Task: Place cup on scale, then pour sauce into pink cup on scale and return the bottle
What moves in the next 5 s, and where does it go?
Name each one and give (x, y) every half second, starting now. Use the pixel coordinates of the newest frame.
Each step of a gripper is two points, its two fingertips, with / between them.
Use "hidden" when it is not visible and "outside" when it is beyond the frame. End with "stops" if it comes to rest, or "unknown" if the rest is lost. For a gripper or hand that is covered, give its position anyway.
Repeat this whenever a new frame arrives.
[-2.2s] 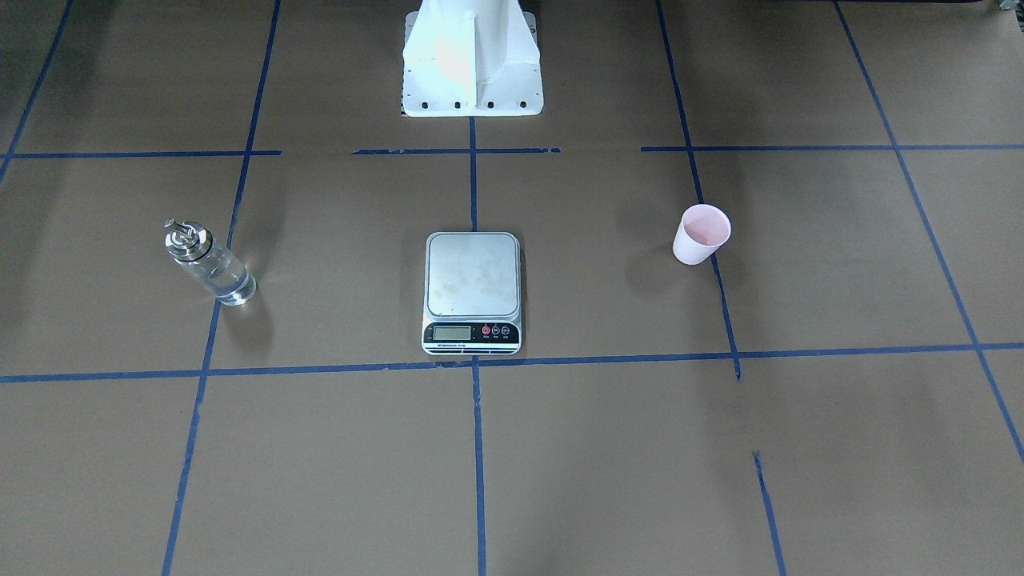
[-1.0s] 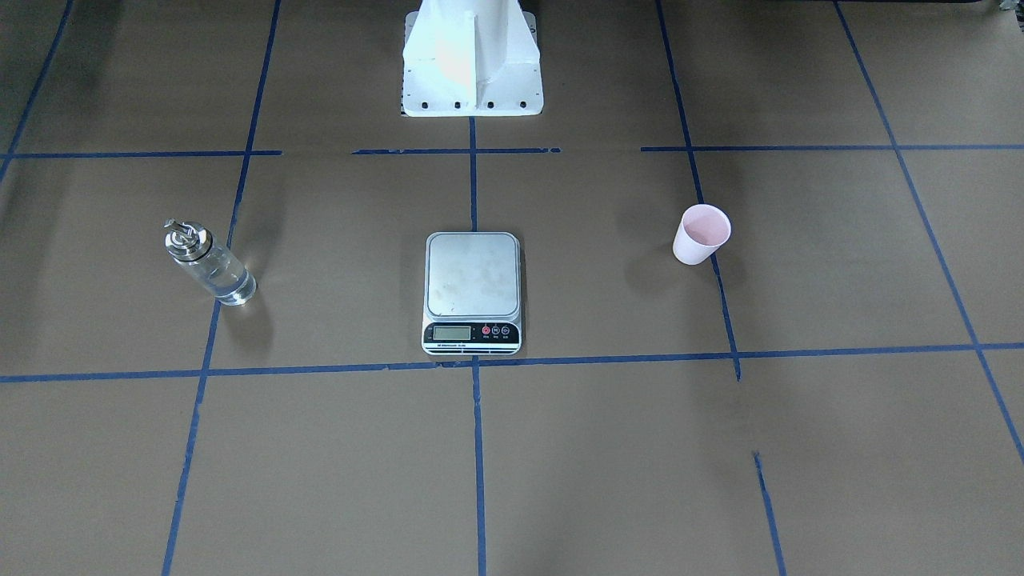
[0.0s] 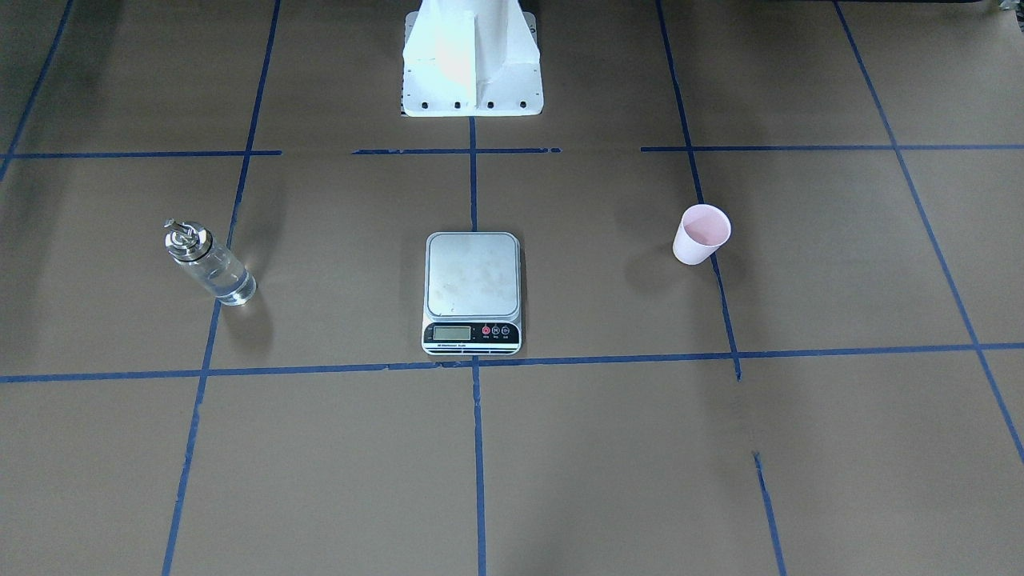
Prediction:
pink cup: (701, 234) (701, 234) (701, 234) (701, 234) (654, 235) (603, 236) (482, 261) (460, 262) stops
right gripper: outside outside outside (714, 229)/(741, 230) (671, 231)/(691, 232) (626, 233)/(636, 235) (504, 260)/(512, 261) (483, 263)/(491, 263) (477, 265)/(492, 265) (478, 265)/(503, 267) (493, 258)/(548, 267)

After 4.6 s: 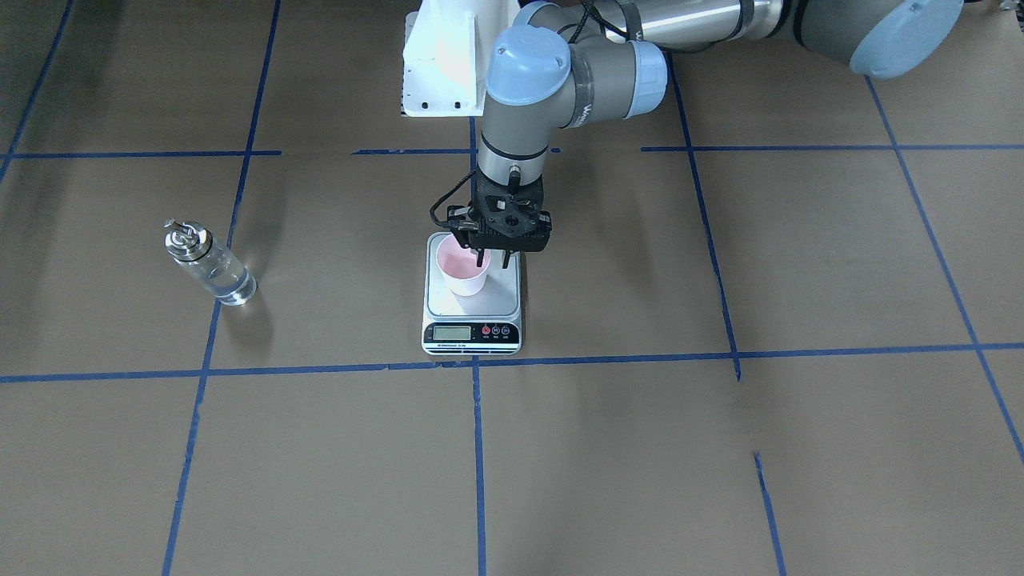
left gripper: outside outside outside outside (163, 160)/(235, 155) (177, 184)/(247, 179) (179, 204)/(248, 199) (181, 219)/(252, 218) (183, 235)/(256, 236) (181, 246)/(250, 248) (177, 254)/(238, 255)
right gripper: (478, 266)/(506, 267) (497, 256)/(561, 267) outside outside outside outside outside outside outside outside outside

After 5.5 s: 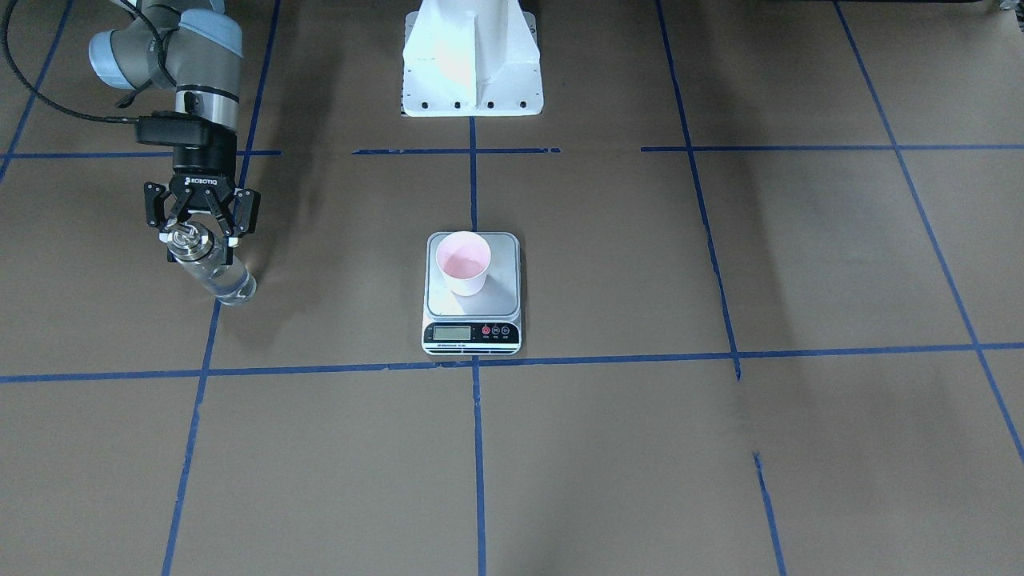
clear glass bottle with metal spout: (211, 264) (212, 253) (219, 244) (239, 242) (262, 243) (290, 252) (319, 262) (331, 266) stops
left gripper: (173, 261)/(227, 262) (174, 248)/(230, 250) (181, 240)/(240, 241) (204, 240)/(264, 241) (235, 242)/(292, 241) (281, 248)/(324, 245) (328, 253)/(357, 248) (353, 256)/(373, 249) (361, 256)/(377, 248) (364, 254)/(379, 246) (368, 251)/(381, 244)

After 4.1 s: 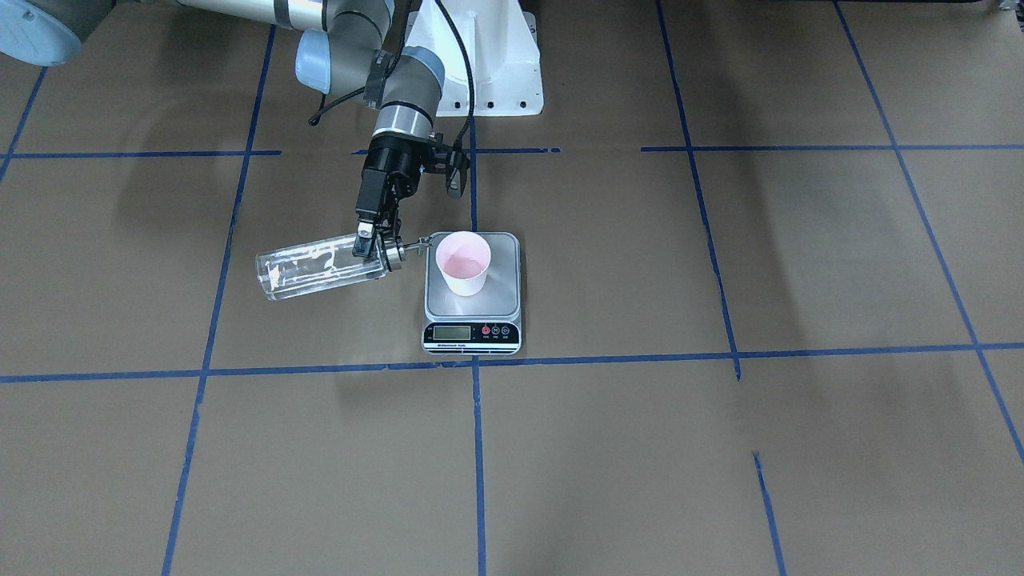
clear glass bottle with metal spout: (330, 266) (332, 263) (333, 261) (335, 259) (337, 258) (339, 258) (346, 257) (356, 257) (366, 256) (334, 260) (275, 267)
left gripper: (362, 256)/(378, 248) (365, 253)/(380, 246) (368, 251)/(381, 244) (370, 249)/(383, 243) (370, 247)/(385, 242) (370, 245)/(387, 240) (364, 246)/(390, 242) (356, 248)/(395, 246) (349, 250)/(400, 250) (306, 258)/(363, 258) (242, 268)/(299, 268)

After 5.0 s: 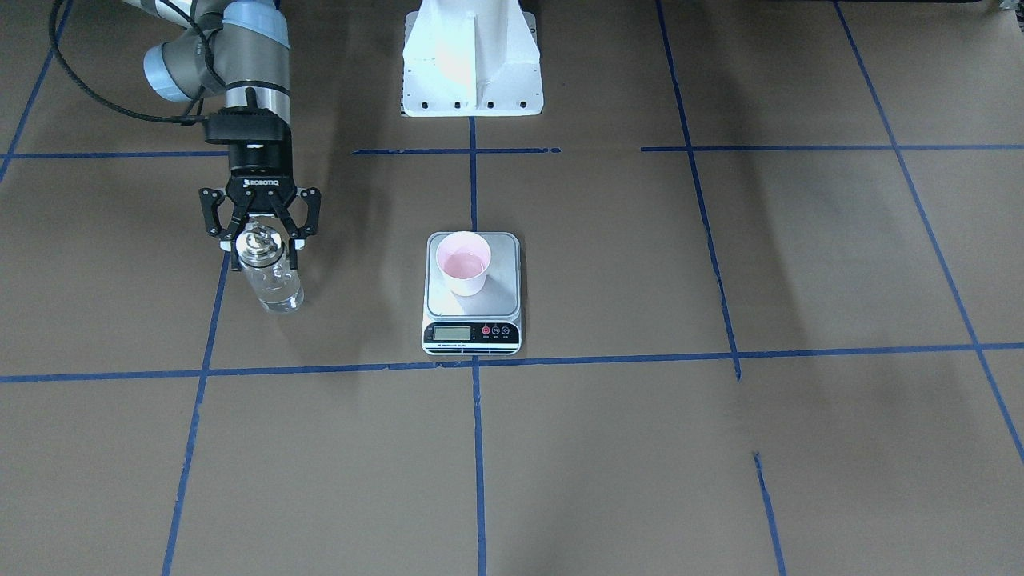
clear glass bottle with metal spout: (270, 267) (251, 268) (232, 268) (213, 269) stops
left gripper: (237, 269)/(294, 269) (216, 269)/(273, 269) (194, 269)/(251, 270) (173, 269)/(229, 270) (171, 269)/(228, 270) (172, 269)/(229, 270) (172, 269)/(230, 270) (171, 267)/(233, 268) (169, 263)/(237, 264) (167, 259)/(242, 260) (171, 246)/(245, 248)

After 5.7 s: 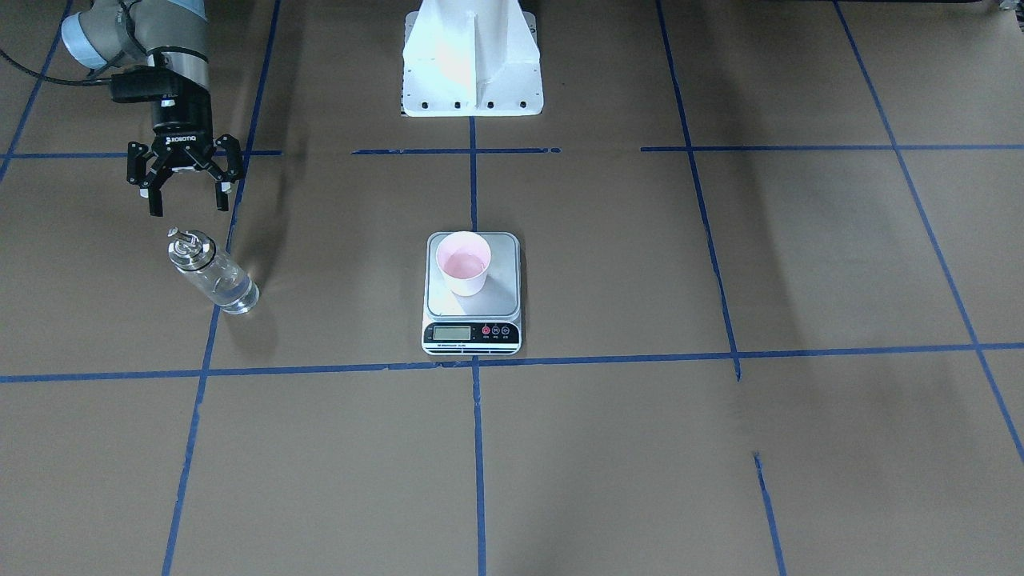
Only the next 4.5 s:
left gripper: (157, 214)/(222, 210) (107, 217)/(177, 212) (74, 219)/(146, 214) outside outside outside outside outside outside outside

